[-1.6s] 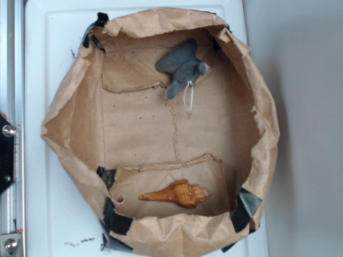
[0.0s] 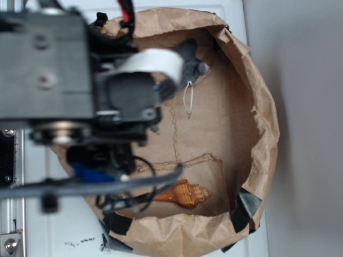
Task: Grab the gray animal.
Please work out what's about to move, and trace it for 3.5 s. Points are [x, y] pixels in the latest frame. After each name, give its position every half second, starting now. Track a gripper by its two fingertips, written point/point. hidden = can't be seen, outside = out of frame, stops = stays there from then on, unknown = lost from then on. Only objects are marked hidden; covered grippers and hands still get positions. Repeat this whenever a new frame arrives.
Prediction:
black robot gripper: [121, 169]/[118, 72] [149, 165]/[146, 70] [177, 161]/[174, 68] [193, 153]/[182, 64] [200, 142]/[178, 60] [206, 130]/[175, 56] [205, 111]/[177, 55] [202, 92]/[180, 56]

